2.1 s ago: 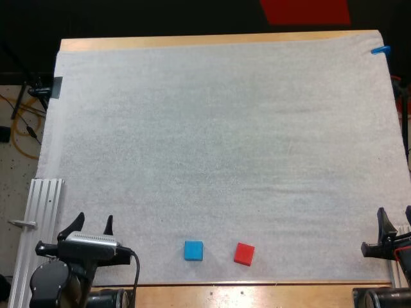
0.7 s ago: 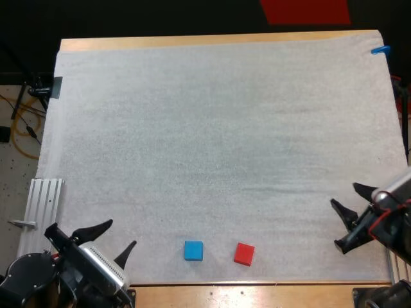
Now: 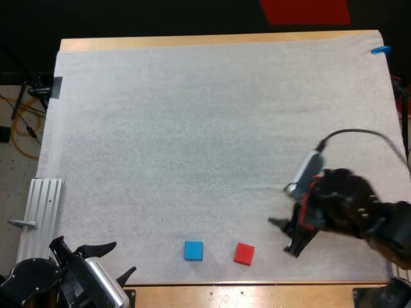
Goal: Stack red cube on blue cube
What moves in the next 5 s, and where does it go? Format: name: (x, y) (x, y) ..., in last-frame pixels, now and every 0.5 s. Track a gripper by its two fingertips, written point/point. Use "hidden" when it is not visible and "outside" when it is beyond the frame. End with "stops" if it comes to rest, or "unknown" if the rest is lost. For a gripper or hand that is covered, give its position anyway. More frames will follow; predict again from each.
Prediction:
robot's right gripper: (273, 223)/(280, 190) (246, 253)/(248, 222) (239, 262)/(240, 228) (243, 268)/(243, 236) (243, 260)/(243, 241) (213, 238)/(211, 217) (194, 252)/(190, 231) (191, 256)/(187, 237) (191, 257)/(187, 238) (192, 259)/(186, 234) (191, 255)/(185, 229)

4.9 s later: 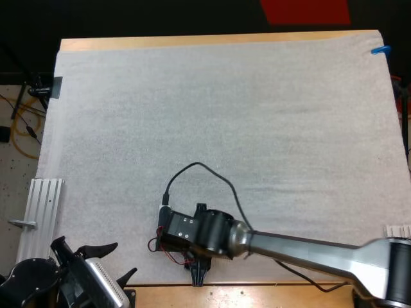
robot's left gripper: (113, 249)/(134, 270) (115, 237)/(136, 259) (122, 155)/(149, 172) (87, 116)/(114, 121) (79, 121)/(106, 124) (93, 164)/(121, 174) (92, 218)/(120, 227) (99, 241)/(126, 247) (97, 232)/(124, 238) (101, 224)/(126, 230) (103, 223)/(128, 229)
robot's right gripper: (193, 258)/(187, 232) (188, 232)/(185, 202) (234, 122)/(249, 98) (316, 78)/(340, 61) (386, 95)/outside (395, 148)/outside (387, 188)/outside (384, 196)/outside (389, 206)/outside (381, 222)/outside (374, 223)/(406, 214)

